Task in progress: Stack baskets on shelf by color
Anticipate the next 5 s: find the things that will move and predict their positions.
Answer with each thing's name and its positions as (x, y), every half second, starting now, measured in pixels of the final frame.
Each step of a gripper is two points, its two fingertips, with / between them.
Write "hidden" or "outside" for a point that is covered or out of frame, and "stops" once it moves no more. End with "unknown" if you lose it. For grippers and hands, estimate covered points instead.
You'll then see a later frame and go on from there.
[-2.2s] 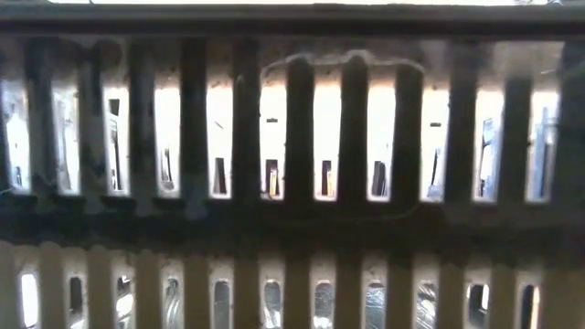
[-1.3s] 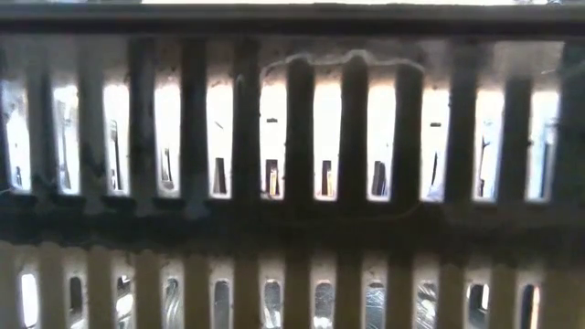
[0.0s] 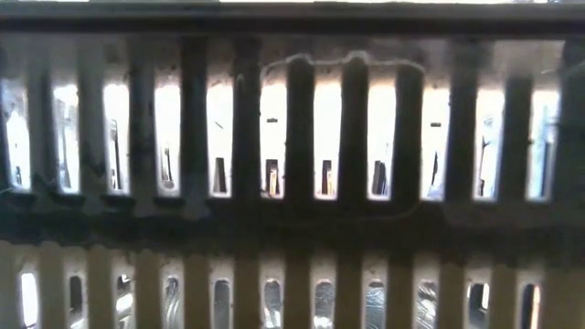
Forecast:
red plastic basket: hidden hidden (306, 185) (306, 185) (308, 170) (297, 141) (277, 134) (259, 143) (245, 160) (242, 168) (241, 169)
left gripper: outside outside (263, 175)/(282, 174) (267, 174)/(277, 174) (269, 160)/(275, 160) (253, 132)/(259, 132) (237, 126)/(243, 126) (225, 136)/(231, 136) (218, 152)/(223, 152) (216, 158)/(221, 158) (212, 158)/(225, 158)

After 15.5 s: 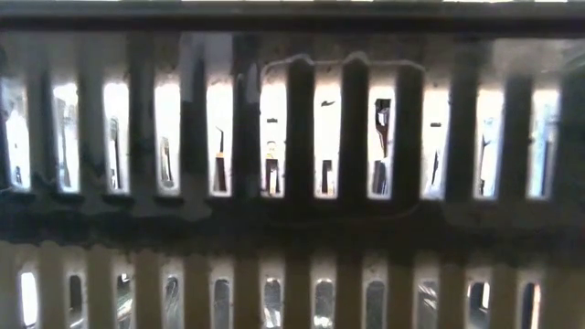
right gripper: (387, 163)/(393, 163) (387, 163)/(394, 163) (387, 163)/(394, 163) (386, 163)/(396, 163) (380, 159)/(402, 159) (382, 147)/(405, 147) outside outside outside outside outside

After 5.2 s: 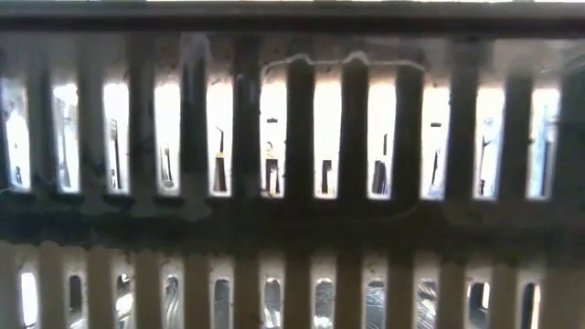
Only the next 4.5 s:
black plastic basket: (292, 196) (292, 196) (292, 196) (306, 186) (329, 170) (344, 112) (325, 56) (311, 46) (305, 82) (304, 129)
left gripper: outside outside outside outside outside (143, 36)/(150, 33) (143, 36)/(150, 33) (147, 37)/(154, 34) (154, 41)/(162, 37) (164, 49)/(172, 46)
right gripper: outside outside outside (535, 210)/(576, 210) (533, 195)/(568, 194) (472, 111)/(492, 111) (382, 52)/(392, 53) (335, 49)/(342, 51) (319, 85)/(326, 87) (318, 130)/(324, 132)

